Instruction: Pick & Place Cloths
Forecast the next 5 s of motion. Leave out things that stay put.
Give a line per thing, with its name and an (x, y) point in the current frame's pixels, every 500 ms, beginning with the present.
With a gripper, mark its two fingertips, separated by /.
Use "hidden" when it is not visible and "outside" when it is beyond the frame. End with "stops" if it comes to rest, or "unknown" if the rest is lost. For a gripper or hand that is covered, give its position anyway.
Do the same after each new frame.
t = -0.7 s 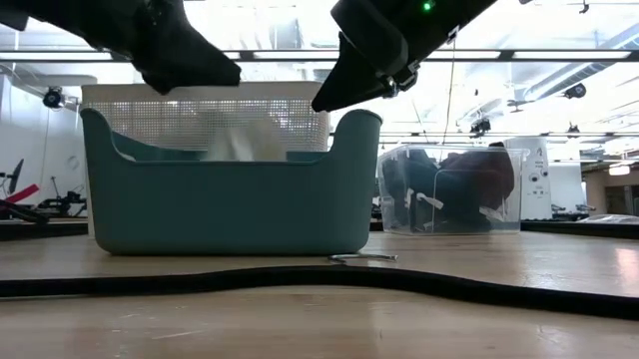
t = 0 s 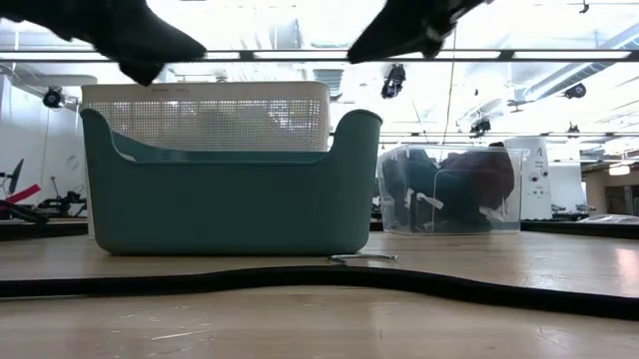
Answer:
robot's left gripper: (205, 50)/(204, 49) (131, 33)/(131, 33) (114, 29)/(113, 28) (96, 17)/(94, 16) (96, 32)/(95, 31) stops
robot's right gripper: (346, 60)/(346, 60) (423, 3)/(423, 3) (486, 8)/(486, 8) (524, 24)/(524, 24) (529, 42)/(529, 42) stops

